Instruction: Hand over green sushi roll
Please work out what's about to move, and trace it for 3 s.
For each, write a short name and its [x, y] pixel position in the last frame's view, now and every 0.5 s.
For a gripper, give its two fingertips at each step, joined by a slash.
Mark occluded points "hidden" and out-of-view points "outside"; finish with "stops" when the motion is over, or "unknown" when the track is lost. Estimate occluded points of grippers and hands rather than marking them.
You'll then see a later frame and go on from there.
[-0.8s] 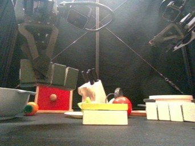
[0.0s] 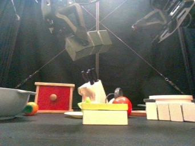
green sushi roll: [88, 45] [97, 45] [98, 45] [98, 46] [99, 46] [99, 48] [99, 48]
robot's left gripper: [88, 50]/[92, 38] [96, 50]/[100, 38] [96, 50]/[101, 38] [97, 49]/[101, 36] [97, 52]/[102, 40] [97, 53]/[102, 41] [97, 54]/[102, 42]
robot's right gripper: [140, 19]/[136, 26] [130, 16]/[122, 34] [118, 20]/[111, 39] [110, 26]/[105, 44] [110, 28]/[105, 46] [107, 28]/[104, 43] [108, 29]/[104, 43]

